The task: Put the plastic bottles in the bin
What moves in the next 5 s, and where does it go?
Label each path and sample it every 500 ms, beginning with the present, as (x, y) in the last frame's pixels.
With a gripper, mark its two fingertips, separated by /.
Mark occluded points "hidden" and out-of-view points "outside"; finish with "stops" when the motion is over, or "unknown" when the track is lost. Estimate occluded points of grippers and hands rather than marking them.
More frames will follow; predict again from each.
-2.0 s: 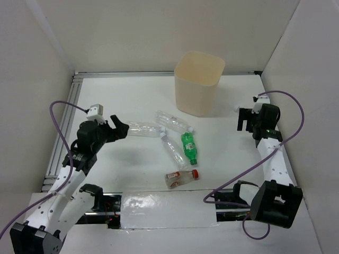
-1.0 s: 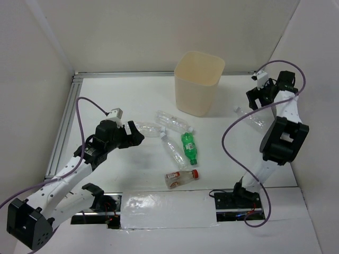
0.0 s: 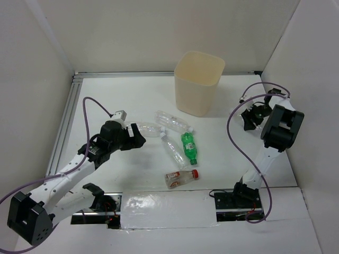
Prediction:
clear bottle with blue cap: (249, 120) (213, 46) (196, 46) (194, 65) (190, 65) (189, 65) (189, 65) hidden hidden (189, 65) hidden
clear bottle with white cap: (145, 129) (145, 129) (145, 129) (145, 129) (144, 128) (149, 117) (167, 84) (194, 63) hidden hidden hidden
green bottle: (190, 148) (190, 148) (190, 148) (190, 148) (190, 148) (190, 148) (190, 148) (190, 148) (190, 148) (190, 146) (190, 101)
clear bottle with white cap: (174, 151) (174, 151) (174, 151) (174, 151) (174, 152) (174, 155) stops
robot's left gripper: (130, 141)/(145, 139) (135, 143)/(147, 140) (136, 143)/(150, 137) (135, 142)/(148, 130) (138, 136)/(147, 122) (138, 136)/(145, 127) (165, 79)/(177, 75) (187, 57)/(201, 56) (176, 58)/(196, 59) (147, 125)/(165, 127) (153, 156)/(168, 151)
robot's right gripper: (244, 129)/(249, 123) (213, 63)/(221, 50) (191, 57)/(198, 49) (192, 60)/(203, 49) (210, 98)/(219, 82) (202, 136)/(208, 122) (202, 145)/(209, 137) (201, 144)/(211, 134) (191, 147)/(200, 139) (182, 149)/(194, 143) (179, 140)/(183, 133)

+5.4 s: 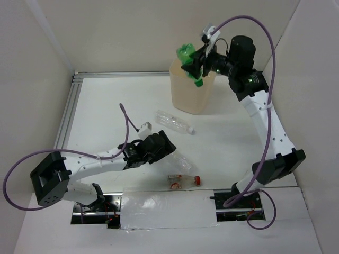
clear bottle with blue cap: hidden (189, 65) (189, 71) (188, 75) (189, 75) (189, 75) (191, 74) (191, 74) (191, 74) hidden (191, 74)
green bottle: (190, 64) (193, 73) hidden hidden hidden hidden hidden hidden hidden hidden hidden
clear bottle with white cap: (175, 156) (183, 154) (184, 153) (182, 145) (188, 91) (192, 58) (195, 71) (193, 72) (193, 72) hidden (193, 72)
red-capped bottle with red label: (184, 182) (184, 182) (184, 182) (183, 183) (182, 183) (182, 183) (182, 183) (181, 182) (177, 163) (184, 62) (202, 73)
robot's left gripper: (160, 155)/(174, 147) (167, 154)/(181, 145) (175, 151)/(189, 143) (174, 153)/(186, 150) (182, 77)/(195, 76) (182, 50)/(194, 45) (177, 59)/(194, 58) (133, 124)/(150, 123) (128, 142)/(145, 140) (137, 141)/(152, 136) (139, 139)/(153, 135)
robot's right gripper: (181, 66)/(188, 57) (184, 67)/(197, 59) (215, 62)/(230, 52) (223, 112)/(223, 111) (215, 147)/(218, 138) (211, 158)/(214, 139) (196, 172)/(190, 153) (183, 185)/(176, 170) (176, 172)/(173, 164) (179, 65)/(185, 56) (191, 69)/(202, 57)

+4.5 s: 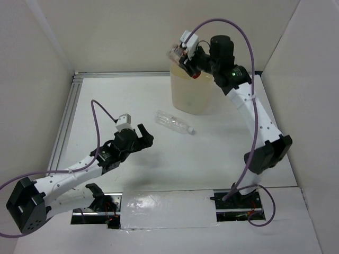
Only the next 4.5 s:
red-capped bottle with red label: (183, 61) (201, 72) (206, 76) stops
clear bottle with white cap: (174, 122) (174, 122) (174, 122) (174, 122) (172, 120) (164, 113) (180, 56) (201, 54) (199, 60) (196, 63)
robot's left gripper: (137, 141)/(152, 136) (139, 139)/(153, 135) (137, 142)/(152, 138) (131, 147)/(146, 142) (129, 148)/(143, 144) (129, 148)/(144, 144) (132, 146)/(147, 142) stops
robot's right gripper: (179, 65)/(185, 56) (191, 69)/(202, 57) (177, 77)/(182, 65) (166, 118)/(171, 102) (170, 131)/(175, 116) (167, 127)/(168, 120) (175, 56)/(180, 44) (203, 60)/(207, 50) (198, 72)/(200, 53) (200, 68)/(210, 48)

